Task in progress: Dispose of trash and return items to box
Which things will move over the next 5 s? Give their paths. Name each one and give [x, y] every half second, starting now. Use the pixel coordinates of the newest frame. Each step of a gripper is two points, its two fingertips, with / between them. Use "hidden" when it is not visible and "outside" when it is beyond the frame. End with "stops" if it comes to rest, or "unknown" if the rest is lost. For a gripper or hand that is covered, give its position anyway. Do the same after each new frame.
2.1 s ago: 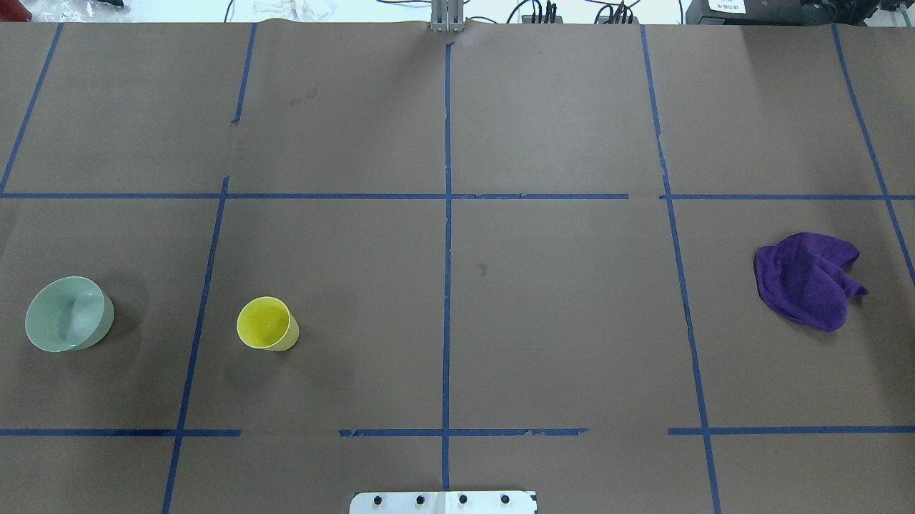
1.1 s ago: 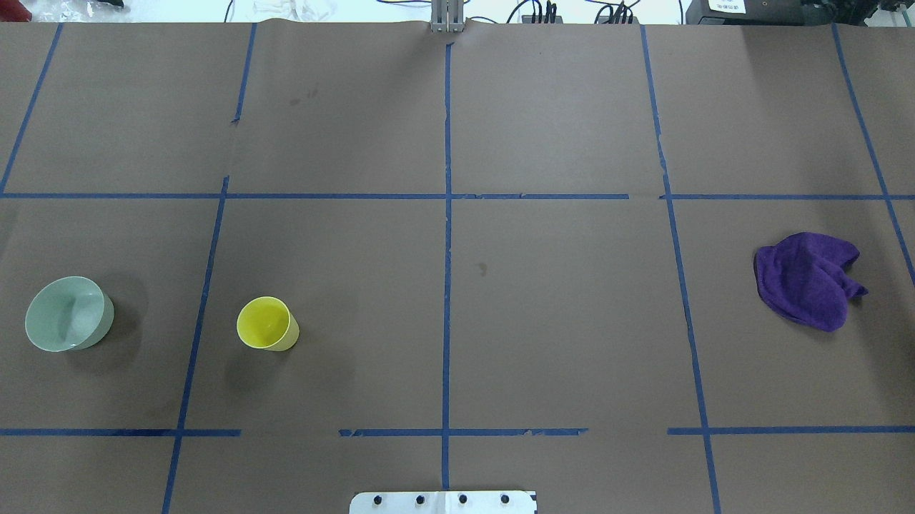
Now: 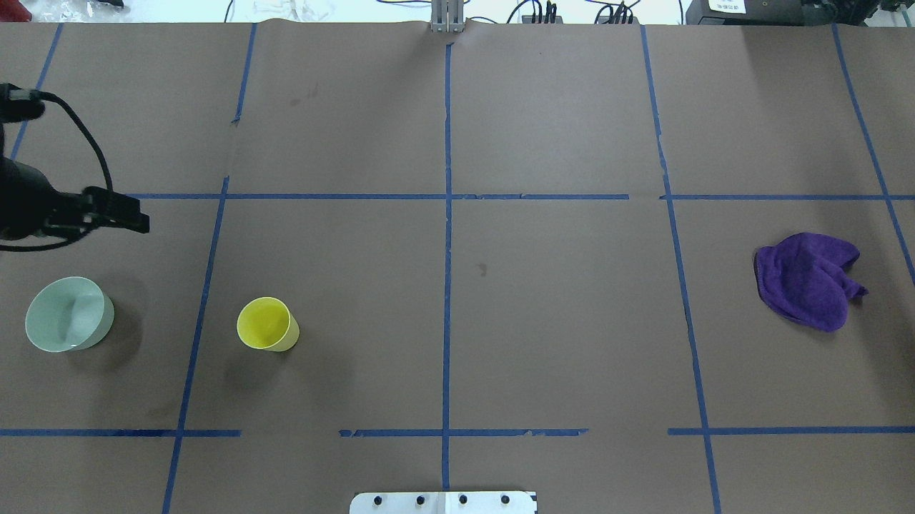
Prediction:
yellow cup: [267, 324] [267, 324] [267, 324] [267, 324] [267, 324] [267, 325] [250, 308] [179, 239] [113, 174] hidden hidden
robot's left gripper: [84, 233]/[147, 226] [180, 301]/[240, 294] [208, 303]/[266, 297] [209, 310]/[266, 305] [215, 325]/[272, 320] [223, 334]/[272, 330] [248, 331]/[251, 331] [212, 269]/[215, 269] [79, 174]/[82, 174] outside outside
robot's right gripper: outside outside outside outside outside outside outside outside outside [888, 202]/outside [810, 245]/[867, 243]

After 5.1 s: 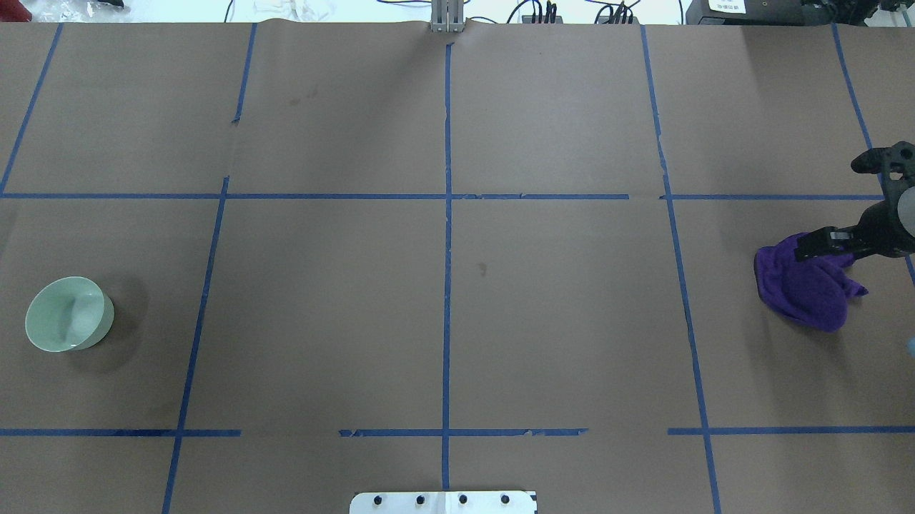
purple cloth: [809, 280] [809, 280] [809, 279] [831, 247] [866, 209] [890, 183] [905, 165] [906, 158] [907, 178] hidden hidden
robot's right gripper: [807, 249]/[863, 246] [804, 263]/[856, 259] [822, 263]/[837, 261] [869, 221]/[872, 221] outside outside outside outside outside outside outside

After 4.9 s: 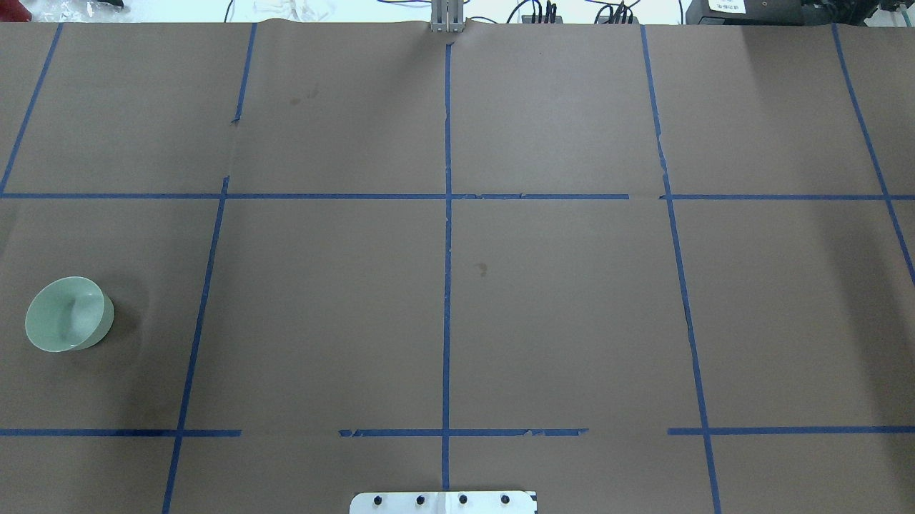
pale green bowl: [69, 314] [69, 314] [69, 314] [69, 314] [69, 314] [69, 314] [73, 315] [73, 319] [43, 307] hidden hidden
robot's left gripper: outside outside/[11, 250] outside/[32, 272] outside/[36, 276] [6, 287]/[50, 291] [26, 305]/[66, 310] [38, 313]/[65, 316] [48, 314]/[49, 314] [8, 298]/[9, 298] outside outside

